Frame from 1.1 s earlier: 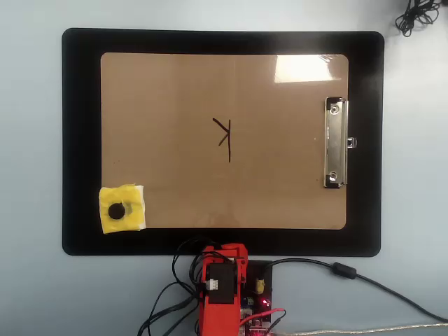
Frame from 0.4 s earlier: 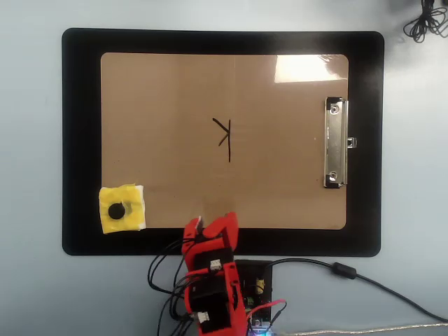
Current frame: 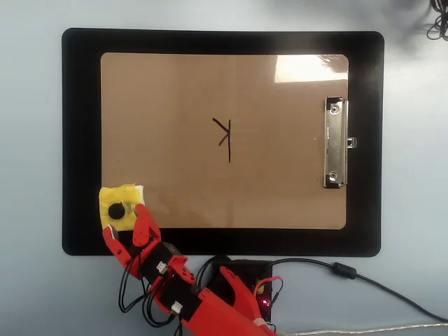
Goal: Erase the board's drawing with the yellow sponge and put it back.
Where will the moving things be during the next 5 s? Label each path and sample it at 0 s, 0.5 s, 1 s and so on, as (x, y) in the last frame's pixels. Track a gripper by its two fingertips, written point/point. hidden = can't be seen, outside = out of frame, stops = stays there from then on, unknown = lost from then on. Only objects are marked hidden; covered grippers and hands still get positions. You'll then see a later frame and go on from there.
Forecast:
yellow sponge with black knob: (122, 209) (122, 209) (122, 208) (122, 208) (170, 186) (226, 165) (229, 146) (230, 131) (229, 130) (226, 144) (220, 163)
red robot gripper: (109, 226)/(139, 204) (102, 217)/(126, 194) (108, 215)/(130, 191) (109, 213)/(125, 195) (157, 182)/(182, 176) (214, 155)/(238, 157) (219, 137)/(241, 139) (221, 122)/(242, 123) (220, 119)/(240, 120) (217, 133)/(238, 134) (211, 152)/(231, 153)

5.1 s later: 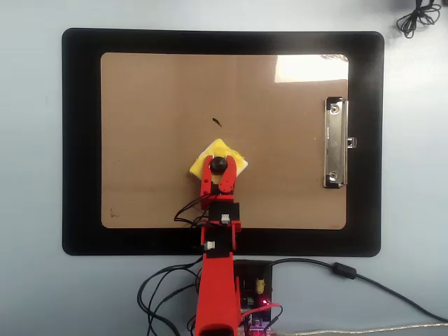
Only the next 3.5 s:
yellow sponge with black knob: (218, 167) (216, 161) (212, 126) (140, 169) (118, 183) (113, 183) stops
red robot gripper: (209, 156)/(230, 157) (206, 149)/(227, 149) (203, 112)/(223, 112) (126, 158)/(147, 151) (112, 187)/(138, 178) (118, 205)/(150, 195) (144, 224)/(174, 215) (199, 244)/(217, 241)

